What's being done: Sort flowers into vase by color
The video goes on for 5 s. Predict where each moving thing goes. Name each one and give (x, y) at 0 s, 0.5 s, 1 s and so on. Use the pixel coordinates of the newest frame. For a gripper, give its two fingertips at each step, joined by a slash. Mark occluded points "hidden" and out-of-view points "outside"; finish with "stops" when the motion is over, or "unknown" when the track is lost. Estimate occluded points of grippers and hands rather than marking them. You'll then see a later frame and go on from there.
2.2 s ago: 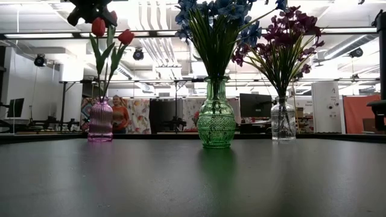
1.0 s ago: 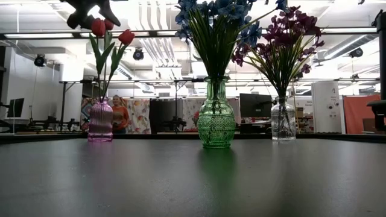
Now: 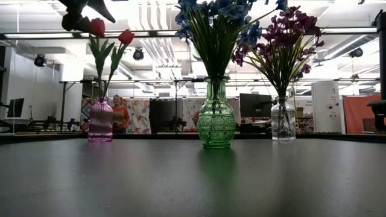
left gripper: (115, 22)/(93, 29) (104, 12)/(82, 10) outside outside outside outside outside outside outside outside (55, 38)/(53, 41)
right gripper: outside outside outside outside outside outside outside outside outside (324, 2)/(324, 6) (317, 43)/(317, 47)

